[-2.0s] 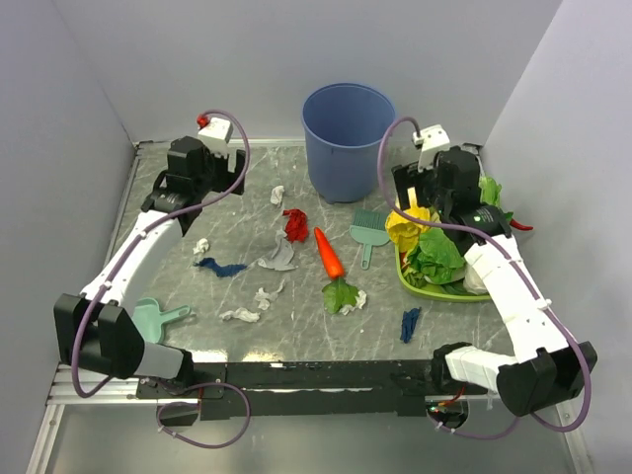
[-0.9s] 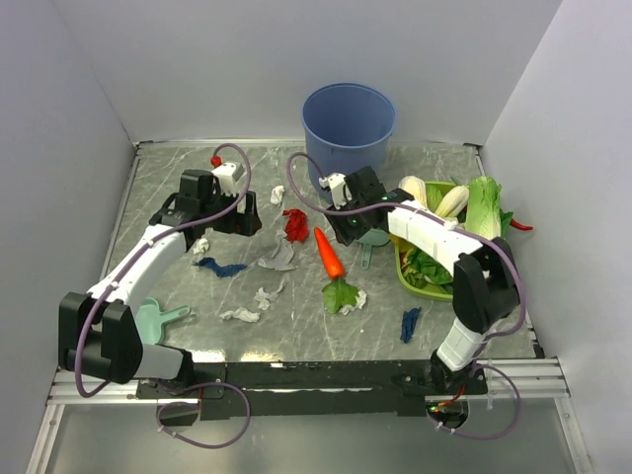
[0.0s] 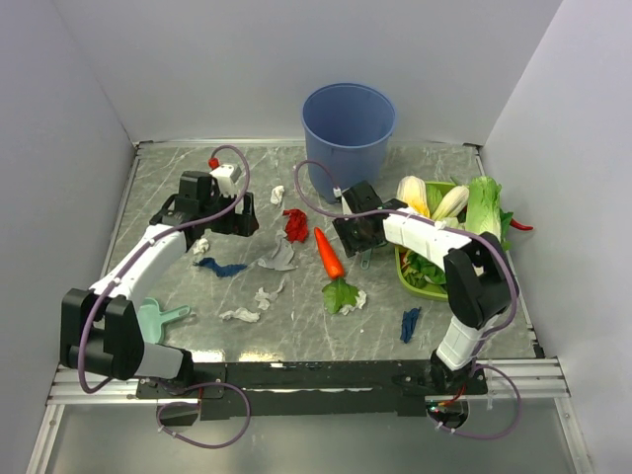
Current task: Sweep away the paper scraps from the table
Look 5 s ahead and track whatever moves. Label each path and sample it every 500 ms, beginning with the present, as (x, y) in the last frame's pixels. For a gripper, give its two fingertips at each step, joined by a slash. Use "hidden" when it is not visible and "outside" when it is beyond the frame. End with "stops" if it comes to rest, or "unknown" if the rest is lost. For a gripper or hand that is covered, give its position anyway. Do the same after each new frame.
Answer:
teal hand brush: (369, 235) (369, 235) (367, 235) (343, 238) (342, 238) (341, 238) (339, 238) (336, 229) (315, 208) (312, 214) (311, 207)
crumpled white paper scrap: (353, 301) (353, 301) (353, 301) (353, 301) (353, 301) (353, 301) (364, 296) stops
robot's left gripper: (230, 220)/(258, 226) (230, 223)/(258, 228) (229, 223)/(257, 228) (230, 223)/(258, 227) (231, 221)/(259, 226) (231, 220)/(259, 225) (229, 218)/(257, 226) (254, 215)/(275, 239) (285, 214)/(290, 248) (291, 211)/(291, 236) (263, 226)/(267, 256)
robot's right gripper: (348, 254)/(363, 248) (357, 254)/(368, 251) (360, 256)/(362, 255) (361, 260)/(361, 260) (355, 262)/(370, 252) (359, 269)/(368, 264) (365, 264)/(365, 264) (367, 257)/(368, 256) (349, 244)/(351, 241) (344, 247)/(346, 244) (344, 239)/(346, 237)

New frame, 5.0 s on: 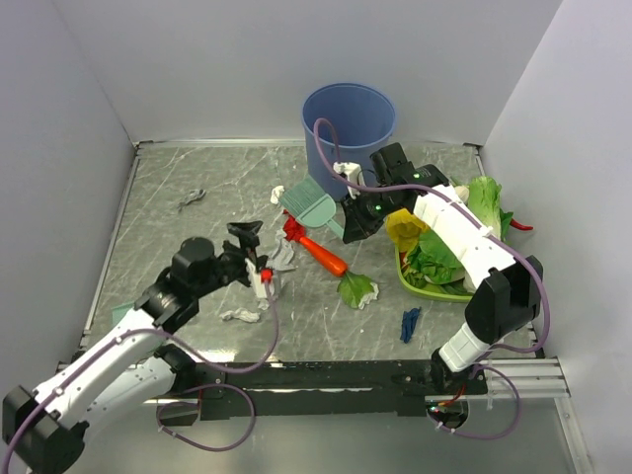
teal hand brush: (312, 206) (304, 216) (296, 226) (294, 223) (286, 225) (281, 236) (280, 243) (280, 242) (281, 239) (292, 238) (315, 237)
robot's left gripper: (263, 224)/(268, 255) (286, 223)/(284, 249) (293, 229)/(293, 232) (293, 218)/(293, 219) (278, 212)/(278, 212) (277, 230)/(277, 230) (276, 236)/(276, 236) (277, 234)/(277, 235) (277, 232)/(277, 232) (274, 224)/(277, 236) (199, 239)/(218, 256)
robot's right gripper: (344, 240)/(347, 237) (332, 248)/(334, 245) (330, 250)/(332, 247) (346, 227)/(355, 207) (347, 236)/(353, 210) (325, 224)/(330, 200) (316, 228)/(319, 208) (312, 228)/(314, 216) (309, 227)/(311, 219) (310, 227)/(311, 226) (350, 233)/(350, 233)

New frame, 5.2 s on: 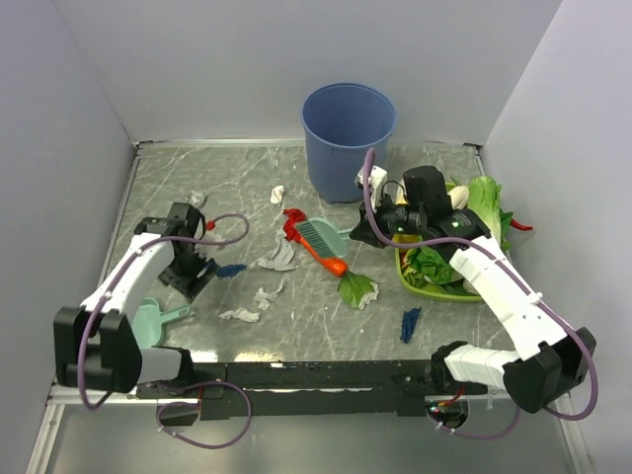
teal hand brush: (324, 237) (324, 238) (322, 234) (324, 236) (327, 236) (329, 239) (332, 242) (336, 245) (336, 245) (336, 244) (347, 249)
teal dustpan: (148, 322) (148, 322) (148, 322) (148, 321) (142, 287) (162, 282) (182, 276) (188, 275) (194, 274) (197, 272) (195, 258)
robot's left gripper: (170, 285)/(192, 300) (141, 290)/(159, 289) (152, 300)/(163, 297) (154, 303)/(161, 302) (166, 287)/(166, 287) (181, 286)/(181, 286) (193, 277)/(199, 290) (167, 279)/(189, 292) (164, 310)/(185, 321) (162, 307)/(176, 312) (160, 295)/(161, 295)
robot's right gripper: (351, 234)/(351, 233) (349, 238)/(350, 238) (345, 227)/(345, 226) (346, 228)/(346, 228) (348, 230)/(349, 229) (351, 234)/(352, 233) (352, 236)/(353, 236) (357, 241)/(358, 240) (357, 240)/(358, 239) (358, 239)/(359, 239) (362, 242)/(363, 241)

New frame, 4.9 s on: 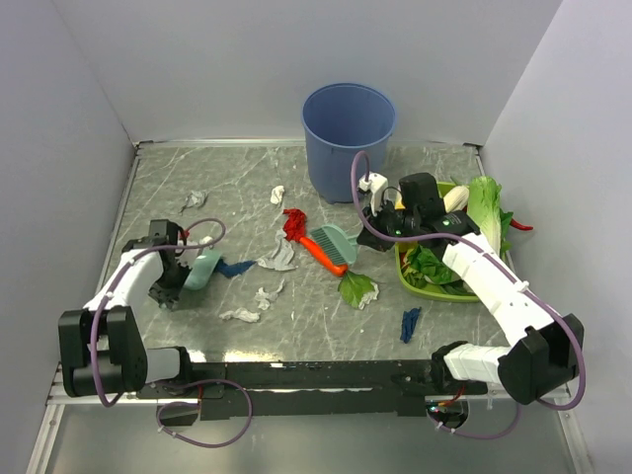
teal hand brush: (337, 244) (370, 261) (390, 276) (377, 281) (381, 285) (402, 305) (392, 301) (375, 290) (373, 286) (380, 288) (383, 292)
teal dustpan: (197, 272) (188, 227) (223, 235) (239, 245) (242, 241) (244, 239) (244, 247) (244, 256) (251, 282) (284, 314) (300, 331)
orange carrot with green leaves: (338, 272) (338, 272) (337, 272) (334, 272) (323, 272) stops
crumpled white paper scrap: (366, 295) (366, 295) (365, 297) (358, 303) (345, 313) stops
dark blue paper scrap: (410, 324) (410, 324) (410, 324) (410, 324) (410, 324) (410, 325) (393, 328) (372, 332) (357, 334) stops
robot's left gripper: (167, 304)/(169, 305) (154, 263)/(156, 264) (196, 269)/(198, 272) (201, 274)/(203, 277) (204, 272)/(206, 275) (207, 269)/(209, 272) (206, 270)/(209, 273) (205, 272)/(207, 275) (207, 293)/(207, 296) (245, 321)/(244, 325) (252, 318)/(251, 321)
robot's right gripper: (358, 239)/(359, 239) (389, 257)/(389, 256) (406, 269)/(407, 268) (384, 273)/(385, 273) (390, 274)/(390, 273) (418, 299)/(418, 297) (380, 293)/(380, 292) (364, 252)/(364, 251) (385, 274)/(386, 273) (394, 281)/(395, 280) (394, 280)/(395, 279)

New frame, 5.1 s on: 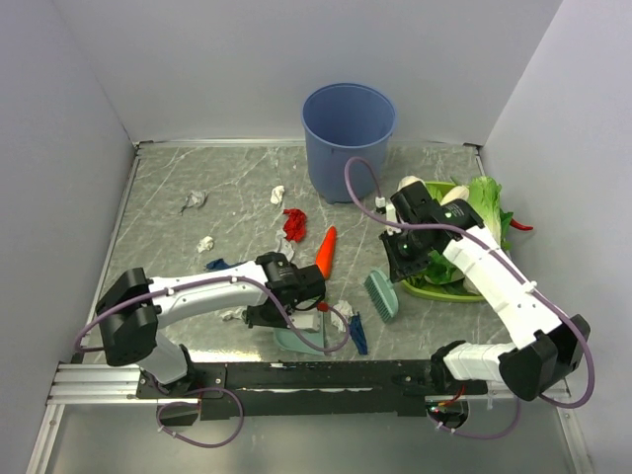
teal hand brush: (383, 293) (385, 306) (362, 297) (355, 261) (344, 221) (318, 197) (263, 208) (254, 227) (228, 243) (210, 247) (195, 211)
teal dustpan: (297, 330) (314, 329) (327, 325) (330, 309) (310, 274) (238, 253) (193, 300) (191, 303) (195, 300) stops
dark blue paper scrap: (357, 334) (357, 334) (346, 334) (353, 314) (333, 274) (258, 252) (206, 298) (203, 301) (208, 298) stops
long dark blue paper scrap: (228, 266) (228, 266) (228, 266) (228, 266) hidden (231, 267) (231, 267) (231, 267) (227, 270) (209, 271) (198, 254)
robot's left gripper: (250, 318)/(249, 321) (270, 314)/(269, 318) (281, 313)/(280, 316) (283, 306)/(283, 309) (263, 277)/(264, 280) (185, 279)/(187, 282) (148, 333)/(151, 335) (143, 325)/(146, 328) (150, 321)/(152, 324) (159, 315)/(162, 318) (155, 319)/(158, 322)
robot's right gripper: (394, 279)/(395, 279) (394, 291)/(395, 291) (369, 278)/(370, 278) (377, 253)/(378, 253) (377, 213)/(378, 213) (340, 198)/(341, 197) (278, 199)/(278, 198) (262, 219)/(263, 219) (236, 237)/(237, 236) (222, 240)/(222, 240) (213, 200)/(214, 199)

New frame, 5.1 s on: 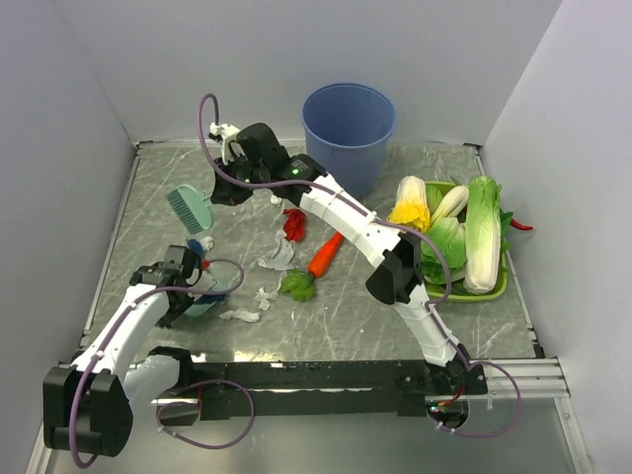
teal hand brush: (194, 207) (206, 211) (215, 210) (207, 236) (211, 253) (218, 246) (239, 208) (241, 219) (243, 218) (264, 213) (305, 212)
teal dustpan: (199, 297) (192, 301) (190, 299) (192, 295) (194, 290) (197, 285) (199, 284) (197, 284) (199, 281) (201, 265) (202, 224)
crumpled white paper scrap: hidden hidden hidden hidden hidden hidden hidden (187, 290) (189, 288) (191, 273) (193, 232)
dark blue paper scrap: (209, 297) (202, 299) (200, 297) (203, 293) (206, 288) (207, 282) (209, 278) (210, 278) (211, 275) (215, 261) (218, 226)
long dark blue paper scrap: (196, 252) (201, 268) (202, 268) (204, 269) hidden (204, 262) (203, 258) (199, 256) (200, 253) (201, 243) (200, 207)
small white paper wad: (205, 244) (205, 244) (204, 245) (199, 251) hidden hidden (206, 252) (205, 262) (205, 259) (207, 245) (207, 209)
robot's left gripper: (155, 320)/(157, 322) (143, 328)/(146, 331) (144, 325)/(147, 328) (150, 321)/(153, 324) (154, 317)/(157, 319) (158, 306)/(168, 314) (150, 302)/(170, 315) (149, 313)/(165, 320) (164, 312)/(170, 315) (165, 303)/(171, 306) (167, 261)/(173, 265)
robot's right gripper: (213, 201)/(214, 200) (226, 199)/(227, 198) (228, 208)/(228, 208) (217, 239)/(218, 238) (225, 244)/(225, 243) (234, 235)/(235, 234) (258, 199)/(259, 198) (260, 209)/(261, 208) (261, 208)/(262, 207) (274, 198)/(275, 198) (326, 207)/(327, 206)

